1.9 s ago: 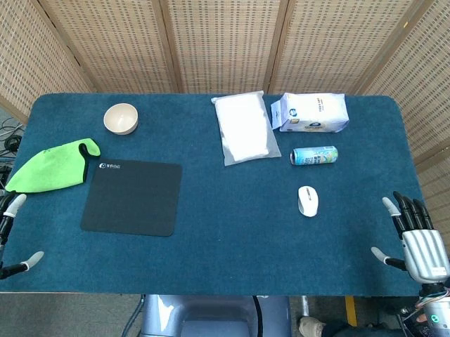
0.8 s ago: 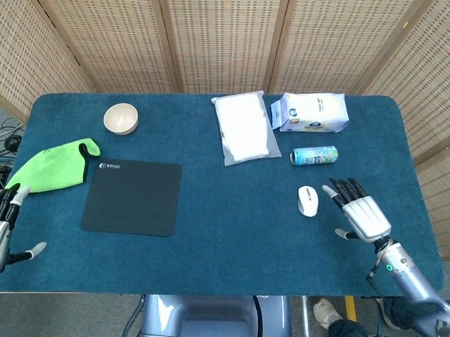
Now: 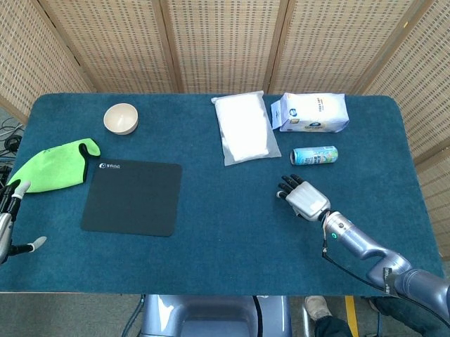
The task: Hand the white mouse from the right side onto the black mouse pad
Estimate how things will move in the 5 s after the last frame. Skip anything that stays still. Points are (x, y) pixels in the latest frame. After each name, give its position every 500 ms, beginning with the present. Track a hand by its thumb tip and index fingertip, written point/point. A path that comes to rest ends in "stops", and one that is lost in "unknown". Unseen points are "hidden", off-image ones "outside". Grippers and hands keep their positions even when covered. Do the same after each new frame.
white computer mouse: (308, 201) (308, 201) (322, 209) (322, 209) (322, 210) (315, 211) (277, 216) (240, 228) (228, 224) (219, 221) (217, 220)
left robot hand: (46, 238)/(29, 183) (46, 238)/(30, 183) (48, 239)/(34, 183) (49, 240)/(36, 184) (50, 240)/(37, 184) (51, 239)/(39, 184) (50, 237)/(38, 182) (49, 236)/(36, 181) stops
right robot hand: (297, 213)/(278, 194) (307, 207)/(295, 192) (327, 206)/(319, 191) (329, 220)/(309, 192) (330, 225)/(309, 197) (320, 222)/(301, 202) (275, 223)/(260, 214) (235, 235)/(221, 236) (224, 233)/(211, 235) (215, 231)/(202, 233) (235, 221)/(217, 212)

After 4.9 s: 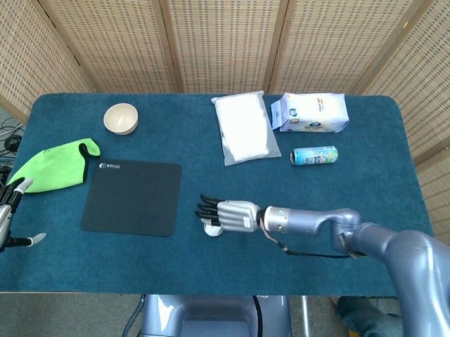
white computer mouse: (217, 220) (217, 220) (217, 220) (217, 220) (217, 220) (217, 220) (210, 216) (197, 209) (159, 210) (137, 210) (137, 209)
left robot hand: (45, 234)/(32, 180) (54, 236)/(45, 180) (90, 224)/(114, 182) (150, 220)/(182, 206) (202, 225)/(226, 226) (211, 227)/(234, 232) (206, 226)/(224, 230) (192, 220)/(211, 222) (156, 220)/(175, 220) (134, 220)/(153, 218) (136, 220)/(159, 217)
right robot hand: (220, 226)/(202, 220) (333, 191)/(314, 161) (382, 220)/(395, 174) (398, 222)/(424, 173) (410, 221)/(440, 173) (415, 220)/(448, 173) (418, 219)/(449, 173) (415, 220)/(449, 173) (407, 220)/(438, 172) stops

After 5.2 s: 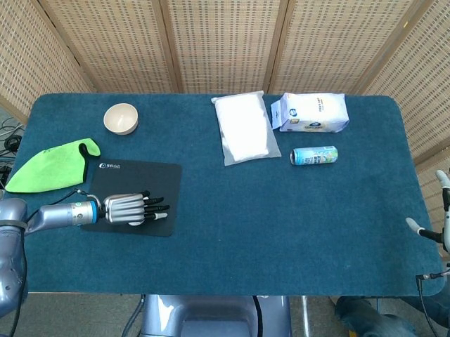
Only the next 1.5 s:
left robot hand: (138, 220)/(167, 215) (134, 188)/(164, 177) (108, 192)/(112, 146) (69, 229)/(60, 176)
right robot hand: (407, 219)/(438, 171) (405, 220)/(434, 173) (395, 228)/(419, 179) (389, 236)/(408, 187)

